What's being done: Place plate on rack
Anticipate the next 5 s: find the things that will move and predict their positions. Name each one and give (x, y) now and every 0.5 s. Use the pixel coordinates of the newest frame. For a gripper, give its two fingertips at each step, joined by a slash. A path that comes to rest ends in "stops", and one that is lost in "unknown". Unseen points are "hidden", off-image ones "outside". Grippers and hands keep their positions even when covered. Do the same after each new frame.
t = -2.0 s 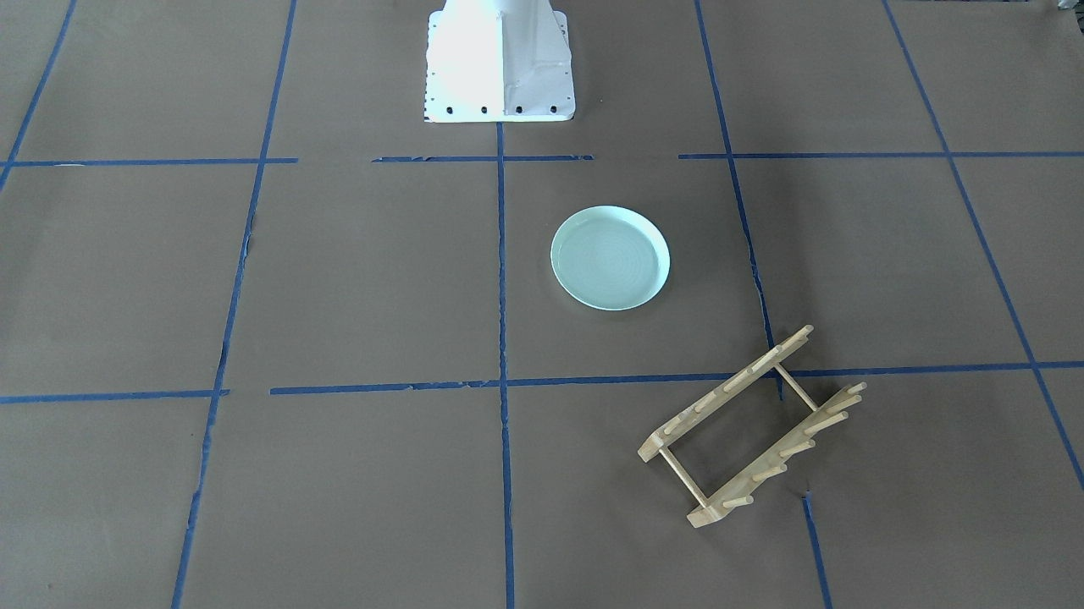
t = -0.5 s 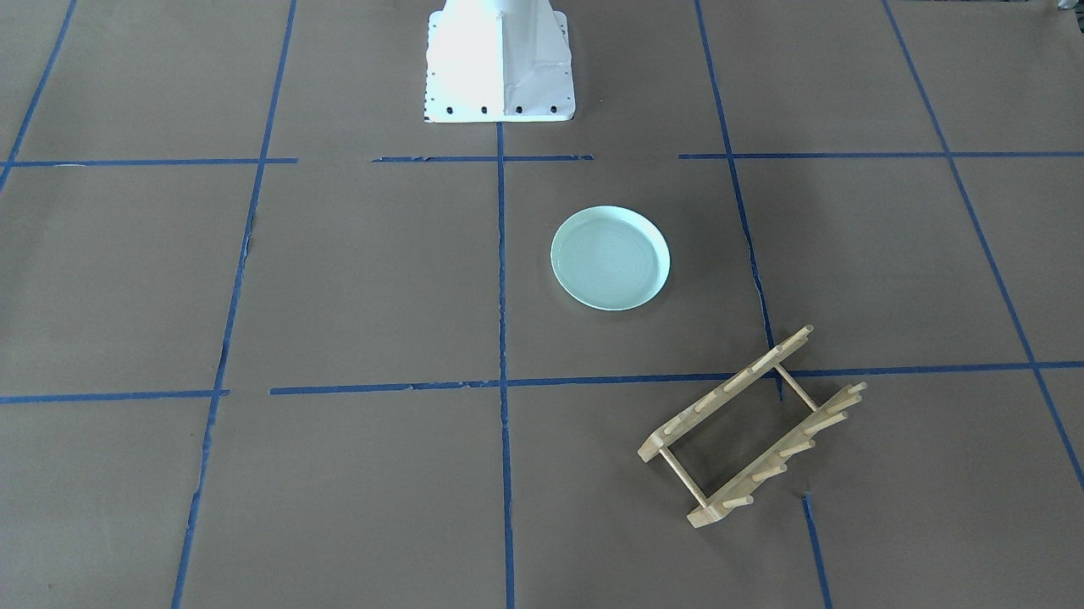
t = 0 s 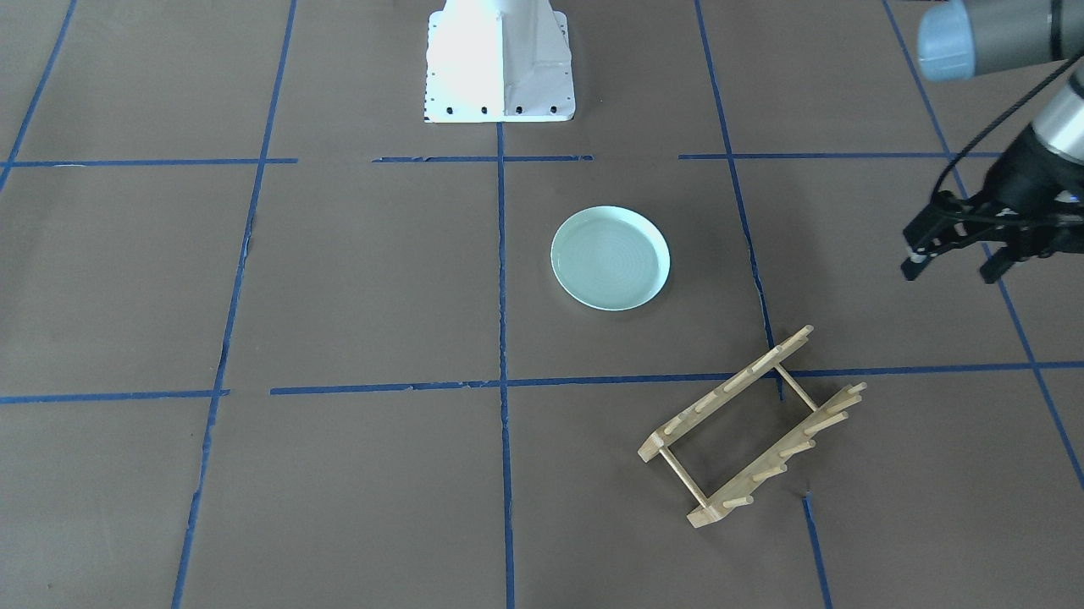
light green plate: (610, 257) (610, 257) (610, 257) (610, 257) (612, 257) (614, 257) (613, 264) (611, 277) (608, 289) (670, 336) (740, 388)
robot's left gripper: (983, 279)/(909, 275) (743, 291)/(677, 297) (628, 298)/(569, 319) (592, 290)/(555, 305) (572, 278)/(551, 286) (564, 274)/(552, 279) (557, 267)/(556, 267) (544, 244)/(542, 244) (557, 262)/(555, 262) (665, 306)/(664, 305) (768, 351)/(768, 350)

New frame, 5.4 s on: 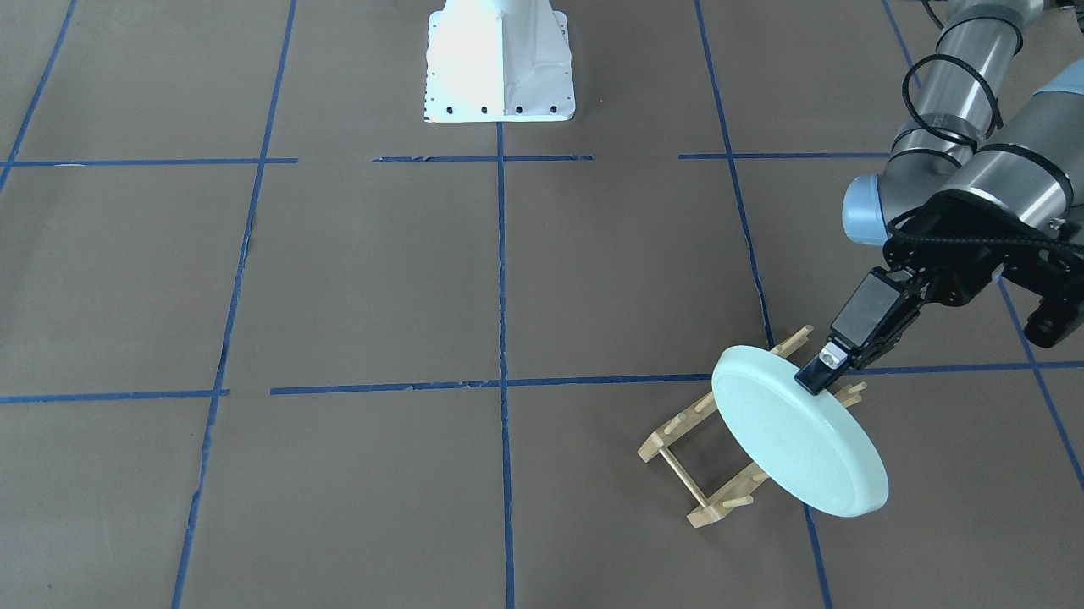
light green plate: (799, 431) (786, 441) (768, 446) (748, 445) (739, 446) (730, 446) stops
robot's left gripper: (802, 389)/(802, 388) (797, 417)/(797, 416) (758, 413)/(758, 412) (745, 417)/(745, 417) (749, 418)/(747, 417) (764, 413)/(745, 398) (821, 378)/(783, 375) (979, 335)/(915, 327) outside/(1079, 253) outside outside

